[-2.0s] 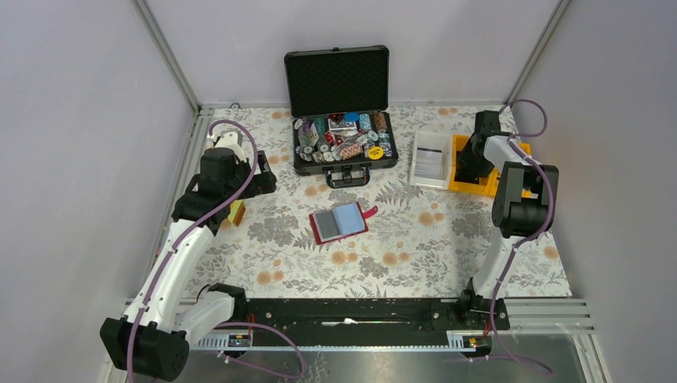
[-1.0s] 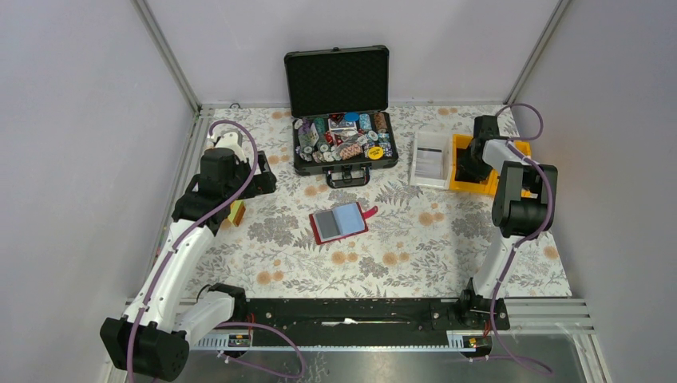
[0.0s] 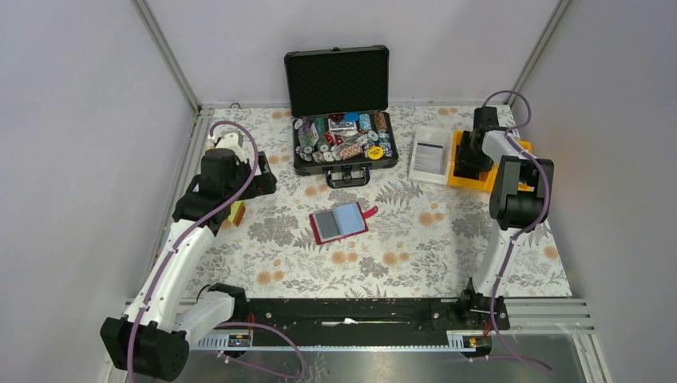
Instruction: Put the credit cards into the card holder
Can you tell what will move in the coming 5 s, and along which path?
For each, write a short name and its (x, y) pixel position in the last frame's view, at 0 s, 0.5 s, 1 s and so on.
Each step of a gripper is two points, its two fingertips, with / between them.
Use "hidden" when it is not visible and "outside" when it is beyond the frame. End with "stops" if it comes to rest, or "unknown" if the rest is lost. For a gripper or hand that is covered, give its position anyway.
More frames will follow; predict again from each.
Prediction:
black credit card: (465, 164) (464, 161) (463, 158) (462, 159) (461, 167) (461, 176) (461, 178) (461, 178) (460, 179) (452, 189) (435, 188)
white plastic bin: (431, 156) (430, 151) (429, 148) (428, 148) (428, 153) (427, 158) (427, 159) (427, 159) (426, 163) (415, 183) (397, 190)
yellow two-compartment bin: (490, 163) (489, 161) (488, 160) (487, 161) (484, 171) (480, 180) (479, 182) (479, 182) (479, 182) (475, 185) (455, 177)
robot's left gripper: (243, 184)/(274, 179) (243, 184)/(274, 179) (243, 184)/(274, 179) (243, 184)/(274, 179) (243, 185)/(274, 179) (243, 185)/(274, 179) (260, 179)/(289, 173) (268, 180)/(297, 175) (268, 179)/(297, 177) stops
robot's right gripper: (462, 167)/(479, 171) (460, 160)/(480, 165) (459, 167)/(475, 171) (460, 174)/(464, 175) (461, 185)/(463, 185) (458, 178)/(466, 181) (453, 159)/(467, 168) (440, 156)/(454, 165) (444, 165)/(451, 167) (433, 184)/(440, 184) (411, 184)/(418, 182)

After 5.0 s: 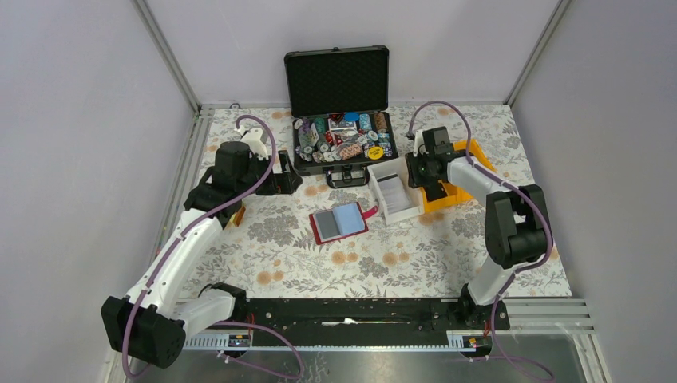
robot's right gripper: (410, 184)/(417, 182) (415, 164)/(432, 170) (432, 177)/(440, 189) (429, 172)/(436, 186) (427, 167)/(433, 180) (429, 171)/(434, 181) (431, 175)/(433, 178) (438, 184)/(438, 185) (436, 180)/(440, 188) stops

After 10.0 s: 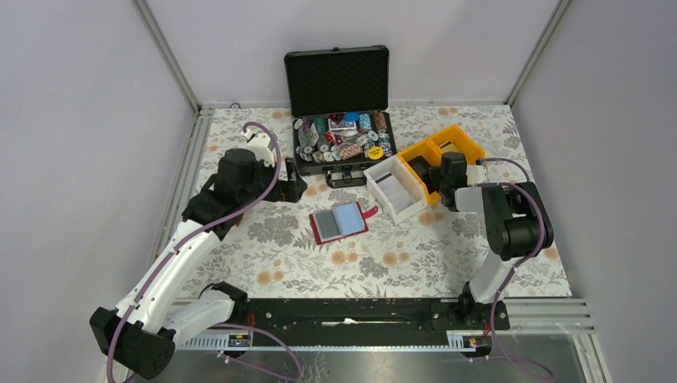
black credit card: (431, 180) (431, 180) (431, 179) (431, 179) (431, 177) (431, 174) (431, 171) (431, 154) (419, 156) (374, 180) (352, 195)
robot's left gripper: (276, 181)/(306, 184) (276, 180)/(305, 184) (275, 180)/(305, 184) (275, 180)/(305, 184) (275, 180)/(305, 184) (275, 180)/(305, 184) (273, 179)/(303, 183) (272, 178)/(303, 182) (304, 186)/(327, 188) (330, 188)/(344, 191) (345, 191)/(347, 192)
robot's right gripper: (432, 168)/(433, 171) (431, 170)/(432, 173) (431, 168)/(433, 172) (429, 168)/(431, 172) (426, 163)/(428, 167) (426, 163)/(426, 163) (433, 156)/(433, 156) (446, 144)/(446, 144) (437, 137)/(437, 137) (381, 165)/(381, 165) (352, 179)/(352, 179)

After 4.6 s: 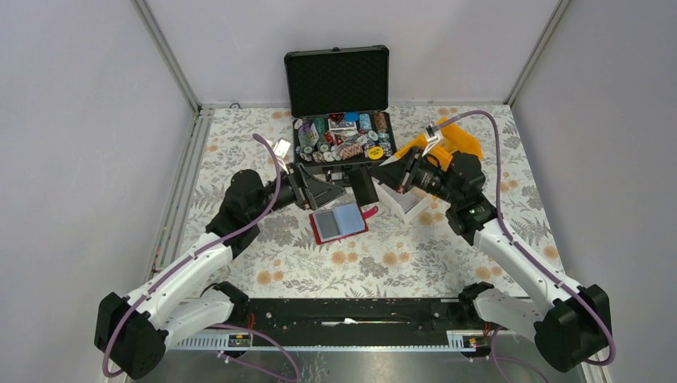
black credit card: (362, 186) (348, 198) (342, 204) (340, 204) (345, 202) (346, 209) (343, 212) (340, 214) stops
robot's left gripper: (335, 187)/(345, 189) (346, 193)/(346, 193) (341, 199)/(341, 200) (339, 206)/(339, 206) (315, 213)/(334, 212) (301, 231)/(319, 225) (301, 232)/(318, 226) (304, 232)/(319, 227) (306, 230)/(318, 226) (309, 227)/(318, 225) (310, 226)/(316, 224)
robot's right gripper: (370, 170)/(370, 170) (351, 180)/(351, 180) (348, 198)/(352, 193) (342, 213)/(342, 213) (351, 203)/(351, 203) (347, 215)/(347, 215) (343, 215)/(343, 215) (343, 216)/(343, 216) stops

